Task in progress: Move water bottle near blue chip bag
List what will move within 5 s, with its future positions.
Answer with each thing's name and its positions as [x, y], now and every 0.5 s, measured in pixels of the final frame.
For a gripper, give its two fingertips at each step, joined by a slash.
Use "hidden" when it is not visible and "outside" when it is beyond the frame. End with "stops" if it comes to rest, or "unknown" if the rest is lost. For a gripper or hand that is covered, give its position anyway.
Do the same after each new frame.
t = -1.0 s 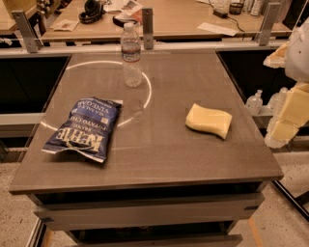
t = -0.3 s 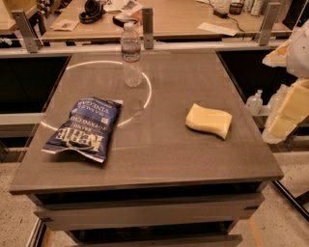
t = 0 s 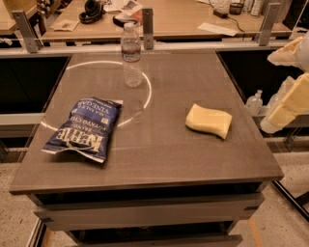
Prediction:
robot gripper: [265, 128]/[269, 58] [255, 116]/[267, 57] [243, 110]/[265, 63] [228, 106]/[259, 66] [218, 103]/[253, 66] [207, 99]/[242, 62] [202, 97]/[235, 59] [196, 96]/[227, 57] [180, 92]/[207, 53] [163, 91]/[192, 54] [146, 88]/[176, 54]

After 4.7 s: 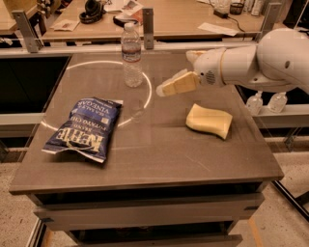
clear plastic water bottle: [131, 56] [131, 56] [131, 56] [131, 56] [131, 56] [132, 57] [136, 57] [140, 57] [140, 59] [138, 63] [131, 72]
robot gripper: [157, 91]/[187, 55] [141, 87]/[170, 54] [130, 83]/[159, 52] [123, 79]/[151, 49] [121, 72]/[142, 50] [122, 66]/[134, 53] [128, 65]/[135, 55] [132, 66]/[139, 56] [132, 68]/[139, 57] [130, 74]/[137, 61] [123, 83]/[130, 69]

